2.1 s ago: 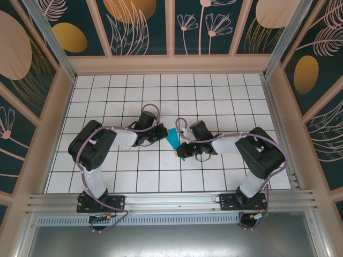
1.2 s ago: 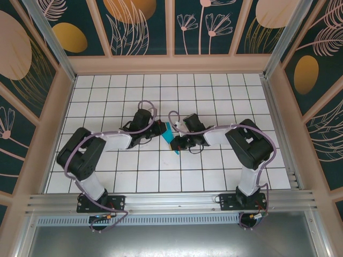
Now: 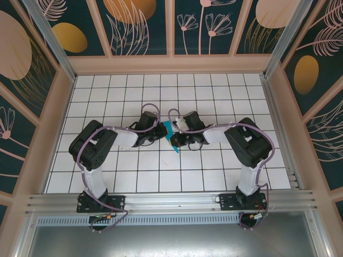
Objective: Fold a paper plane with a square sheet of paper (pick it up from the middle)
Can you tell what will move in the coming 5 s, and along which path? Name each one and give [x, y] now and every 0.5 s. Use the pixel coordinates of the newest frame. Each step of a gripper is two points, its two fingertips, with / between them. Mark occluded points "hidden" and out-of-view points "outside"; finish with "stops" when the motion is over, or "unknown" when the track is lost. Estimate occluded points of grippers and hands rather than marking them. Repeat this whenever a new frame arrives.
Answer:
blue paper plane: [168, 132] [168, 132] [168, 132] [168, 132] [168, 133] [168, 133] [169, 133] [174, 124] [181, 135] [179, 138] [177, 140]
robot's left gripper: [165, 132]/[166, 132] [165, 132]/[165, 132] [165, 132]/[165, 132] [161, 127]/[167, 124] [162, 126]/[174, 121] [158, 133]/[167, 129] [161, 133]/[164, 132] [168, 124]/[168, 124] [174, 134]/[175, 134] [174, 138]/[174, 138] [172, 141]/[172, 141]
robot's right gripper: [170, 142]/[171, 142] [174, 148]/[175, 148] [179, 154]/[179, 154] [183, 132]/[189, 133] [192, 124]/[204, 126] [194, 125]/[206, 128] [194, 127]/[205, 129] [194, 124]/[206, 126] [188, 128]/[196, 129] [181, 140]/[186, 141] [181, 143]/[186, 143]

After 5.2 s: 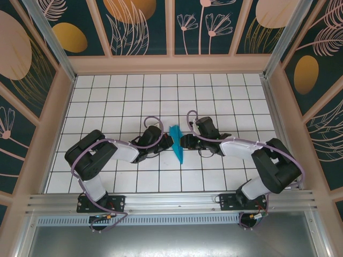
blue paper plane: [177, 140] [177, 141] [178, 141] [179, 140] [183, 136] [185, 133] [184, 127] [181, 116] [180, 109] stops
robot's left gripper: [172, 141]/[172, 141] [172, 141]/[172, 141] [172, 141]/[172, 141] [171, 141]/[173, 140] [154, 138]/[168, 131] [145, 142]/[160, 134] [144, 144]/[160, 136] [140, 143]/[155, 134] [140, 143]/[155, 135] [134, 137]/[150, 128] [110, 115]/[127, 105]
robot's right gripper: [181, 142]/[185, 142] [178, 144]/[182, 144] [176, 148]/[182, 148] [177, 148]/[182, 148] [185, 144]/[186, 144] [188, 142]/[190, 142] [188, 140]/[189, 140] [183, 114]/[184, 114] [181, 114]/[183, 114] [179, 113]/[185, 113] [199, 85]/[216, 90]

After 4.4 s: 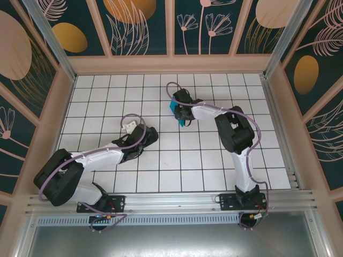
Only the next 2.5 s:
robot's left gripper: [137, 141]/[152, 132] [118, 117]/[135, 107] [85, 131]/[103, 120] [84, 126]/[103, 119] [89, 119]/[108, 115] [88, 120]/[107, 115]
robot's right gripper: [179, 114]/[184, 114] [187, 87]/[202, 90] [239, 103]/[256, 112] [240, 115]/[257, 122] [232, 115]/[250, 119] [232, 115]/[250, 118]

